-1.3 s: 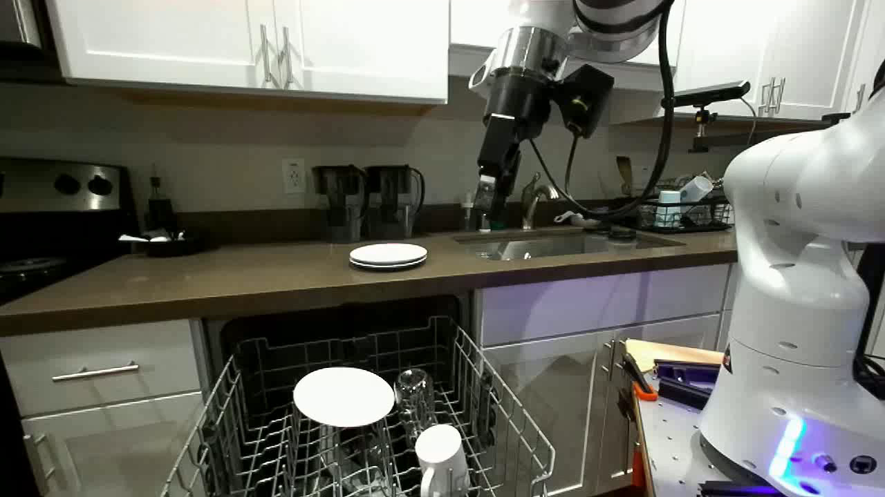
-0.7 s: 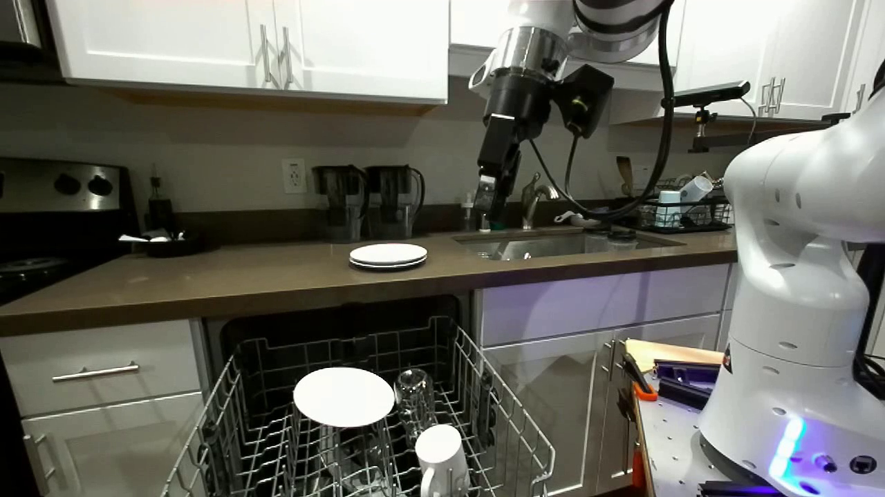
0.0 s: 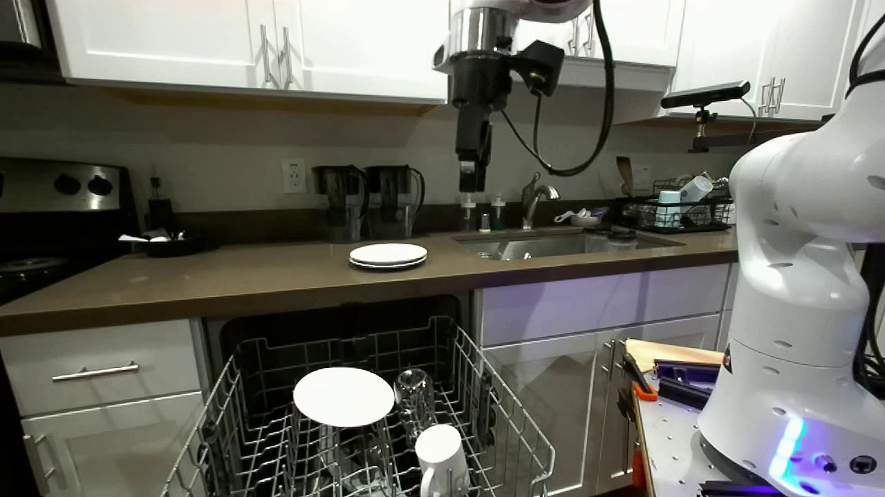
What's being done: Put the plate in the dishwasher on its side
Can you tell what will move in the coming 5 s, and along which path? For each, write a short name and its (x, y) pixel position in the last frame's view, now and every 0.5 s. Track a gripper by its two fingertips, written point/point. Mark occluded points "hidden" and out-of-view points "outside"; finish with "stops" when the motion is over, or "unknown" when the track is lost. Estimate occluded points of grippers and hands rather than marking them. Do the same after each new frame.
small white plate: (343, 396) (343, 396) (343, 396) (343, 396) (343, 396) (343, 396) (343, 396) (343, 396) (344, 394) (341, 389) (329, 383)
gripper: (478, 193)/(468, 194) (414, 189)/(405, 206) (369, 216)/(362, 244) (372, 220)/(354, 254) (367, 283)/(344, 327) (348, 321)/(327, 364) (321, 353)/(295, 396) (315, 384)/(292, 432) (333, 390)/(324, 427) (340, 398)/(338, 411) (305, 387)/(303, 392)

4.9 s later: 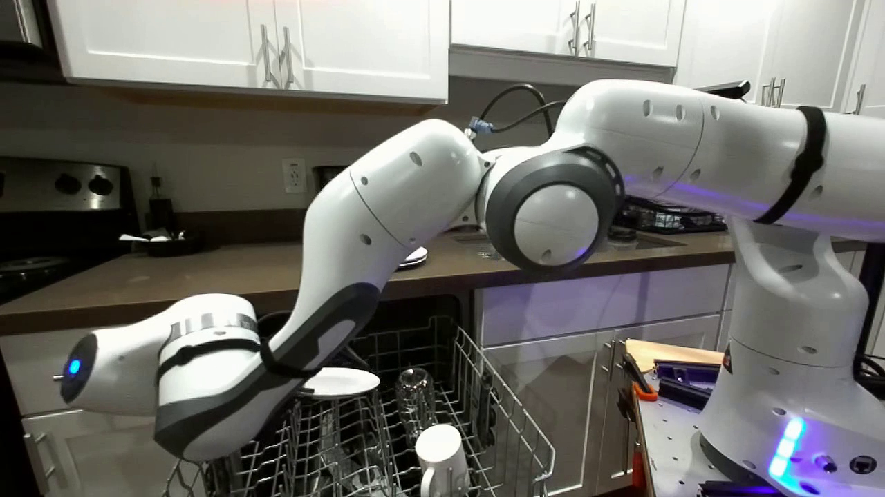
small white plate: (329, 382) (328, 383) (326, 384) (321, 392) (300, 425) (279, 459) (283, 481) (291, 491) (298, 495) stops
gripper: (309, 390)/(308, 396) (283, 379)/(281, 385) (293, 384)/(291, 389) (305, 382)/(303, 387) (284, 411)/(284, 416) (277, 429)/(276, 433) (288, 460)/(287, 465) (289, 464)/(288, 469) (309, 476)/(309, 480) (318, 465)/(318, 471) (317, 441)/(319, 460)

